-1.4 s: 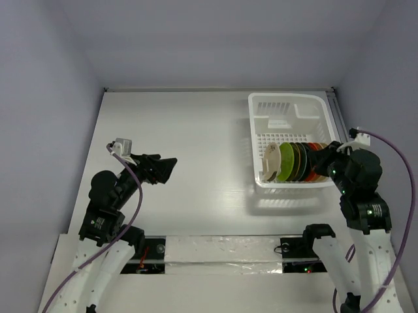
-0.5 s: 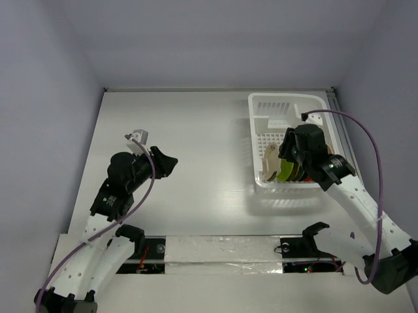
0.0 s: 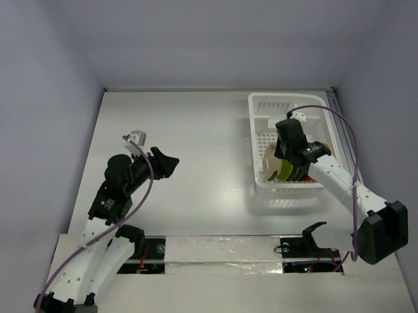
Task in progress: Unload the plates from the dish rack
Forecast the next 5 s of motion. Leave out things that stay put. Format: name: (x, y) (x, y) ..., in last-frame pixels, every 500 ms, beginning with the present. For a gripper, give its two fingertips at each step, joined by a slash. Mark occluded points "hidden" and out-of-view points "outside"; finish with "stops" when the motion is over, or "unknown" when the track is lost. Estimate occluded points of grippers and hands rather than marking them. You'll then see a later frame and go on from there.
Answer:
cream plate with dark patch: (272, 162) (272, 158) (273, 155) (267, 145) (239, 135) (182, 162) (184, 167) stops
left gripper: (180, 160)/(157, 148) (179, 160)/(155, 149) (178, 159)/(153, 150) (176, 159)/(151, 151) (172, 158)/(147, 152) (168, 157)/(143, 153) stops
right gripper: (274, 155)/(281, 158) (273, 152)/(279, 155) (272, 149)/(277, 151) (269, 145)/(273, 147) (249, 141)/(253, 145) (193, 153)/(195, 159) (196, 159)/(197, 168) (230, 153)/(234, 159) (268, 150)/(277, 153) (279, 156)/(288, 160) (281, 156)/(287, 158)

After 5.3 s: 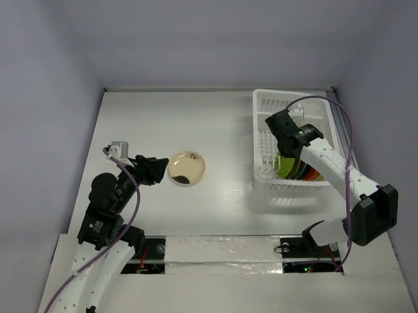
lime green plate: (285, 159) (253, 155) (221, 152) (192, 150) (187, 160) (189, 166) stops
yellow patterned plate with dark rim: (292, 160) (291, 160) (290, 160) (289, 160) (289, 160) (289, 160) (289, 160) (289, 160) (290, 160) (291, 156) (283, 146)
right gripper: (282, 154)/(287, 156) (256, 151)/(260, 154) (230, 148)/(234, 152) (207, 146)/(210, 152) (201, 156)/(205, 160) (219, 157)/(226, 161) (263, 150)/(272, 154) (288, 151)/(297, 156) (286, 155)/(293, 158) (286, 153)/(290, 154) (281, 147)/(285, 149)

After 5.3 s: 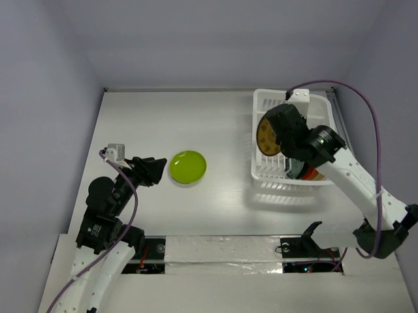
yellow patterned plate with dark rim: (270, 134) (196, 156) (187, 162) (187, 165) stops
blue patterned plate: (296, 160) (296, 160) (296, 160) (296, 160) (296, 160) (296, 160) (297, 159) (285, 152) (264, 142) (243, 132) (212, 149)
left gripper: (167, 159)/(138, 157) (167, 158)/(138, 157) (167, 158)/(138, 157) (167, 158)/(138, 157) (167, 160)/(144, 158) (167, 163)/(154, 160) stops
right gripper: (277, 142)/(281, 146) (209, 153)/(213, 159) (201, 158)/(204, 163) (206, 155)/(210, 161) (245, 151)/(249, 157) (293, 153)/(300, 158) (296, 152)/(302, 155) (287, 148)/(291, 152) (273, 144)/(276, 148) (258, 139)/(262, 145) (229, 150)/(232, 156)

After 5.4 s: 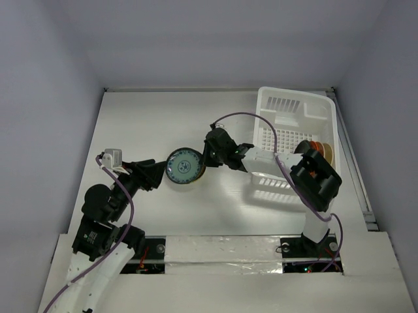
black plate: (301, 159) (301, 159) (301, 159) (301, 159) (299, 158) (295, 149) (266, 136) (206, 143) (182, 160) (186, 164) (187, 164)
right gripper: (202, 161)/(205, 166) (239, 153)/(245, 159) (279, 149)/(287, 154) (302, 151)/(309, 155) (298, 151)/(303, 154) (292, 147)/(296, 149) (270, 140)/(273, 143) (222, 143)/(225, 148) (197, 156)/(200, 161) (206, 154)/(208, 159) (270, 144)/(276, 150)

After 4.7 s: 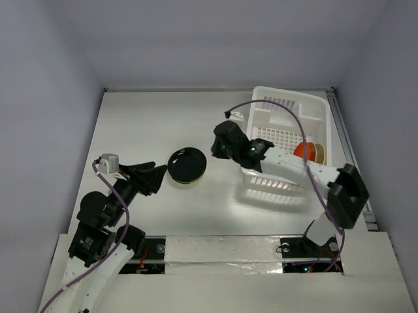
orange plate: (301, 160) (301, 160) (301, 160) (299, 157) (292, 148) (251, 135) (190, 147) (182, 160) (187, 164) stops
right gripper: (211, 150)/(213, 156) (286, 145)/(294, 151) (297, 152)/(304, 155) (296, 151)/(301, 153) (284, 147)/(289, 148) (251, 140)/(255, 143) (205, 144)/(207, 149) (197, 154)/(199, 159) (220, 153)/(224, 158) (297, 148)/(305, 154) (300, 150)/(308, 154)

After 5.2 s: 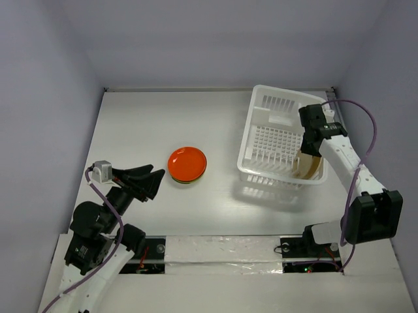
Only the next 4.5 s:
beige plate with small flowers: (303, 160) (302, 156) (299, 142) (244, 127) (189, 153) (186, 163) stops
right gripper: (301, 151)/(310, 155) (298, 150)/(303, 152) (292, 142)/(296, 144) (252, 129)/(255, 134) (203, 148)/(206, 153) (199, 154)/(203, 159) (268, 148)/(275, 154) (297, 147)/(304, 152) (300, 149)/(307, 153) (303, 151)/(308, 153)

